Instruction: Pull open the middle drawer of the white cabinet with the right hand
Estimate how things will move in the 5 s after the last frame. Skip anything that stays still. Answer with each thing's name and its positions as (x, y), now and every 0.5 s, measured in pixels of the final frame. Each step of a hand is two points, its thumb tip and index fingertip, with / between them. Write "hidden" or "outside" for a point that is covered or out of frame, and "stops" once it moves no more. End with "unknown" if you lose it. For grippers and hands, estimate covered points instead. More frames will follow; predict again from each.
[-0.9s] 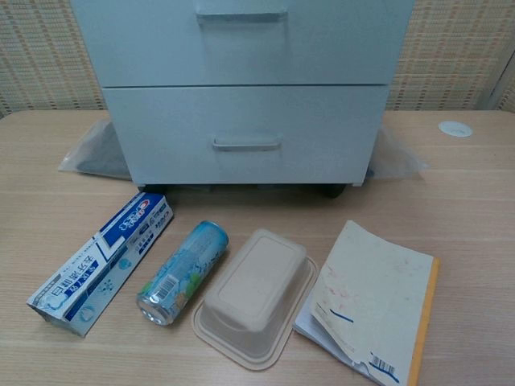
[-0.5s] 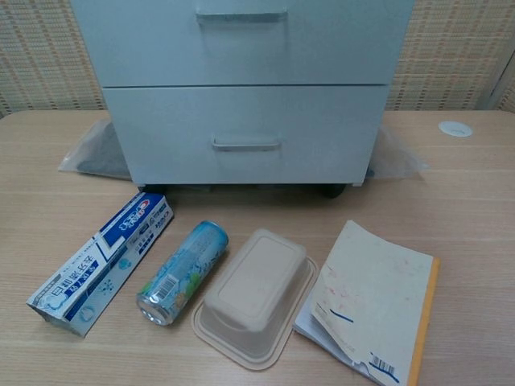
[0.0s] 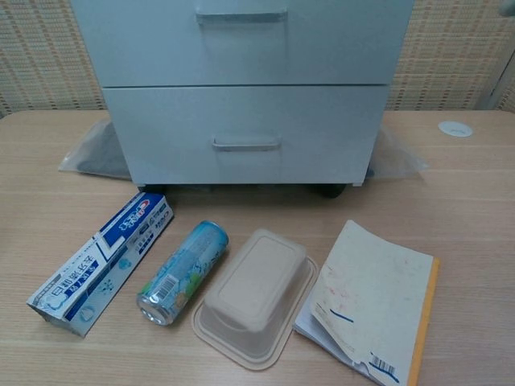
white drawer with handle: (243, 24) (243, 24) (243, 24) (243, 24) (243, 25) (242, 29) (241, 35) (241, 35) (241, 38) (239, 46) (237, 55)
black five-fingered robot hand: (500, 10)/(513, 0) (428, 83)/(398, 0) (346, 68)/(294, 0) (311, 74)/(254, 2) (300, 86)/(243, 12) (310, 91)/(250, 15) (320, 93)/(251, 21) (318, 86)/(252, 21) (315, 89)/(251, 25) (317, 106)/(247, 35) (323, 118)/(245, 43)

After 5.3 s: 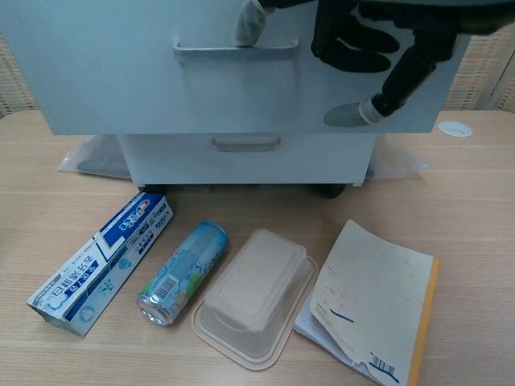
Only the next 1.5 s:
black five-fingered robot hand: (324, 120)/(242, 46) (339, 34)/(257, 0) outside outside

